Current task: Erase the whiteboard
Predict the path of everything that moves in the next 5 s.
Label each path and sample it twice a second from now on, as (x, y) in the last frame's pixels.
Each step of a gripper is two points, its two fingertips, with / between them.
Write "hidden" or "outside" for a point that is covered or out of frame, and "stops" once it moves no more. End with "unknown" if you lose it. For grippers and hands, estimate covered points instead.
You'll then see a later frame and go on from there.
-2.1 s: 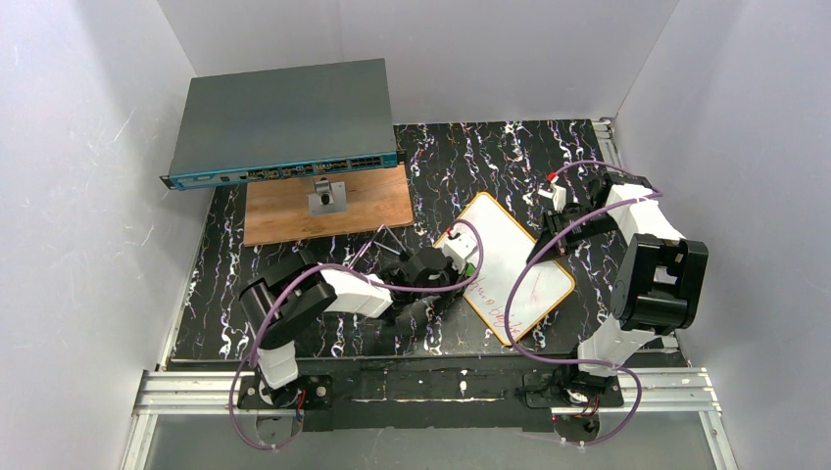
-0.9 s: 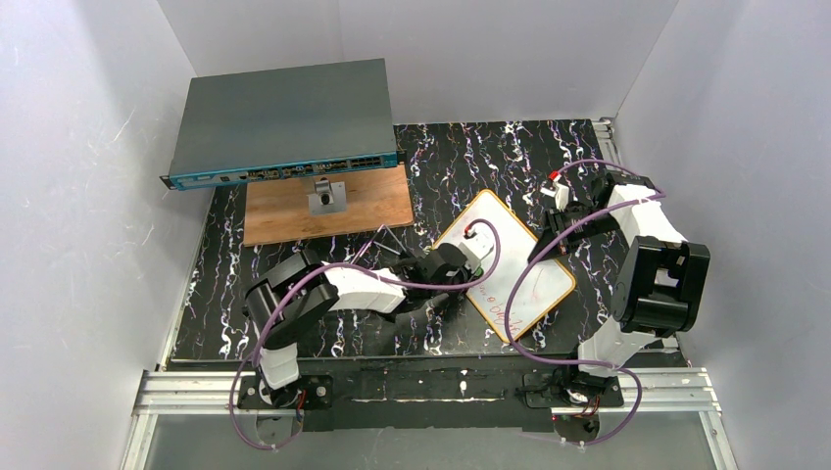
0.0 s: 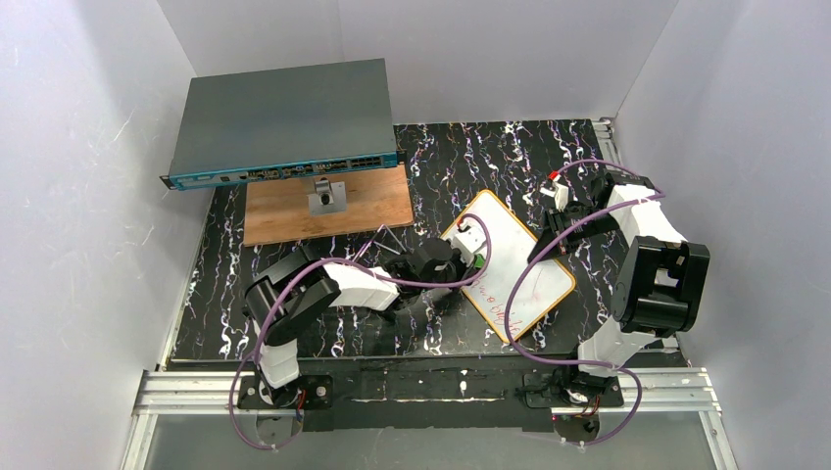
robot's left gripper: (474, 268)/(476, 271) (484, 270)/(486, 273) (479, 272)/(481, 275) (463, 275)/(465, 278) (486, 285)/(488, 288) (454, 267)/(457, 269) (480, 289)/(482, 291) (457, 270)/(459, 272) (489, 290)/(492, 293) (469, 273)/(472, 275) (496, 300)/(499, 303)

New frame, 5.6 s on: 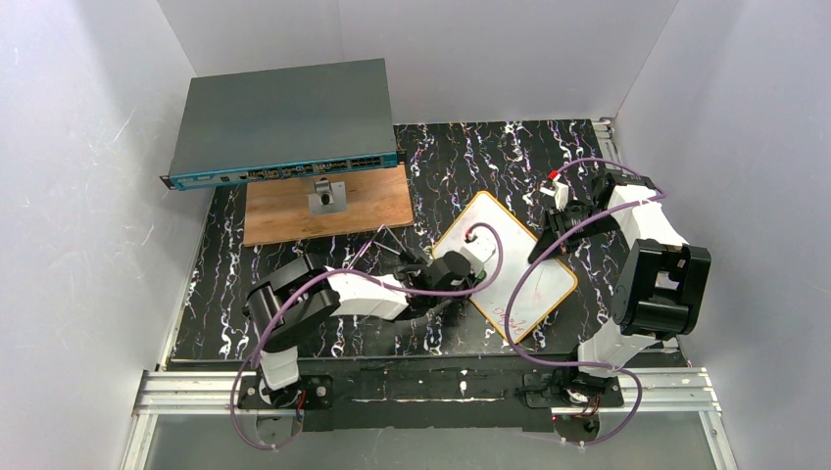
yellow-framed whiteboard: (503, 267) (501, 270) (501, 268) (501, 269) (499, 261) (501, 251) stops
green bone-shaped eraser: (478, 278) hidden hidden hidden (480, 282) hidden (490, 275) (501, 291) (501, 278) (499, 281) (502, 292)
robot's left gripper: (472, 278)/(475, 281) (491, 306)/(493, 309) (474, 284)/(476, 286) (484, 305)/(486, 308) (474, 283)/(476, 285) (495, 293)/(497, 295) (482, 274)/(484, 277) (516, 304)/(518, 307) (483, 268)/(486, 270) (499, 291)/(501, 294) (490, 281)/(492, 283)
robot's right gripper: (529, 259)/(529, 259) (527, 261)/(527, 261) (527, 260)/(527, 260) (526, 261)/(526, 261) (527, 251)/(527, 251) (529, 241)/(529, 241) stops

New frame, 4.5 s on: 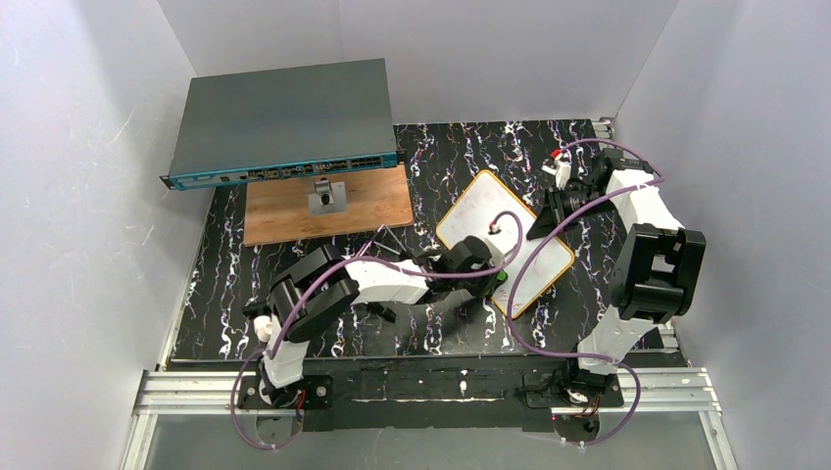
green bone-shaped eraser: (499, 279) (502, 293) (501, 290) (495, 280) (506, 298) (507, 304) (497, 296) (491, 293) stops
robot's left gripper: (493, 280)/(495, 282) (493, 285)/(495, 287) (492, 285)/(495, 288) (487, 282)/(490, 284) (505, 309)/(507, 311) (473, 273)/(476, 275) (495, 298)/(497, 301) (497, 304)/(499, 306) (473, 277)/(476, 279) (479, 290)/(481, 292) (483, 293)/(485, 296)

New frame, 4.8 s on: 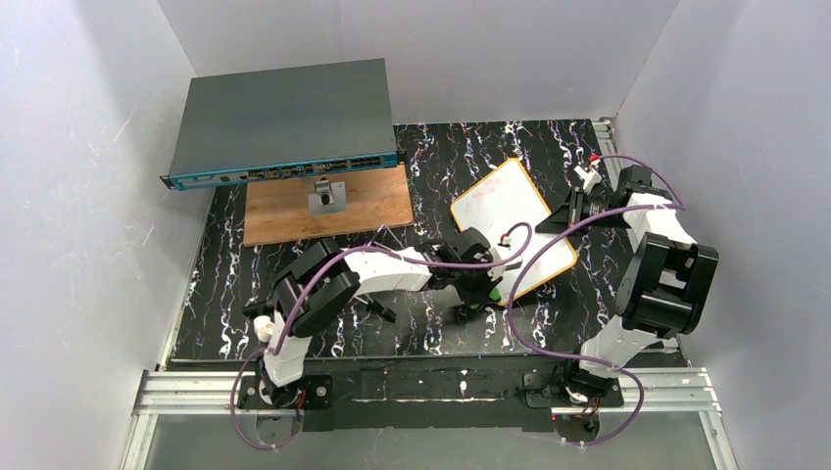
green bone-shaped eraser: (487, 299) (484, 284) (494, 299) (508, 300) (507, 288) (497, 290) hidden hidden (497, 295) hidden hidden
robot's left gripper: (484, 298)/(486, 301) (469, 270)/(471, 273) (496, 305)/(498, 308) (503, 298)/(505, 300) (506, 292)/(508, 295) (482, 292)/(483, 294) (489, 294)/(491, 297) (510, 275)/(512, 278) (488, 293)/(490, 296) (492, 300)/(494, 303) (495, 296)/(497, 299)

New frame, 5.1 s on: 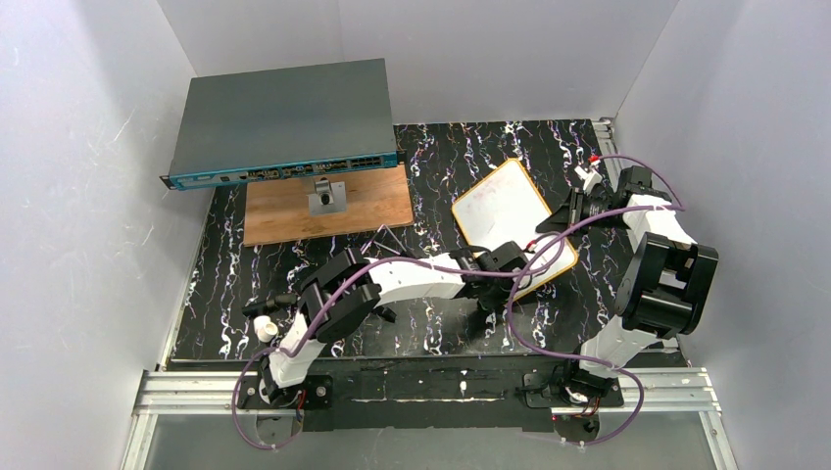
yellow-framed whiteboard: (513, 232) (514, 230) (509, 237) (526, 228) (538, 231) (541, 234) (541, 234) (543, 235) (531, 249) (511, 272) (490, 294)
green bone-shaped eraser: hidden hidden (495, 273) (472, 281) hidden (452, 273) stops
robot's left gripper: (495, 297)/(496, 300) (515, 272)/(516, 275) (489, 275)/(491, 278) (459, 289)/(461, 291) (457, 273)/(477, 285) (450, 264)/(478, 276) (450, 263)/(480, 273) (449, 232)/(479, 250) (430, 238)/(453, 266) (433, 248)/(441, 288) (446, 273)/(449, 294)
robot's right gripper: (537, 228)/(537, 228) (538, 225)/(538, 225) (535, 231)/(535, 231) (551, 219)/(551, 219) (560, 227)/(560, 227) (562, 227)/(562, 227) (562, 227)/(562, 227) (565, 229)/(565, 229) (550, 243)/(550, 243) (516, 278)/(516, 278) (503, 279)/(503, 279)

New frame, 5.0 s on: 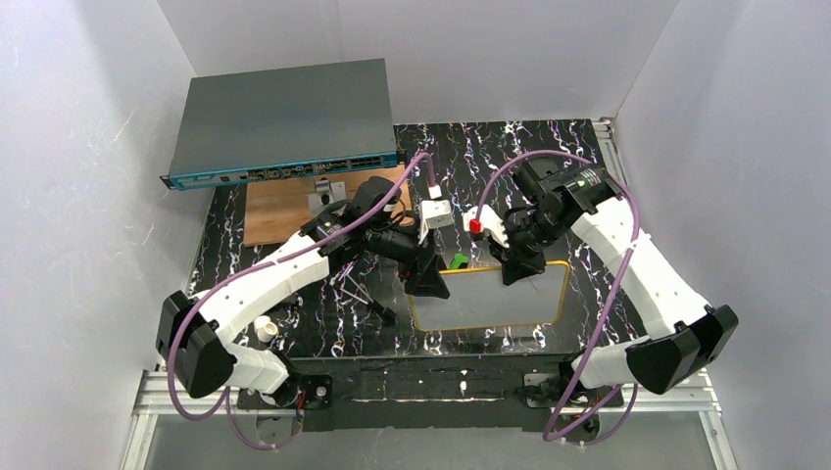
yellow-framed whiteboard: (488, 296) (484, 302) (461, 306) (431, 280) (392, 253) (378, 253) (375, 258) stops
robot's left gripper: (446, 271)/(450, 294) (447, 285)/(447, 287) (430, 290)/(431, 292) (396, 279)/(398, 280) (364, 257)/(367, 258) (356, 257)/(358, 258) (357, 263)/(359, 264) (339, 266)/(356, 270) (316, 264)/(349, 271) (298, 241)/(341, 249) (303, 222)/(344, 230)
robot's right gripper: (504, 280)/(504, 280) (500, 281)/(500, 281) (490, 281)/(488, 259) (517, 236)/(522, 212) (517, 257)/(524, 241) (516, 260)/(523, 244) (515, 260)/(523, 243) (515, 260)/(523, 243) (515, 260)/(523, 243) (522, 259)/(533, 241) (574, 198)/(609, 187)

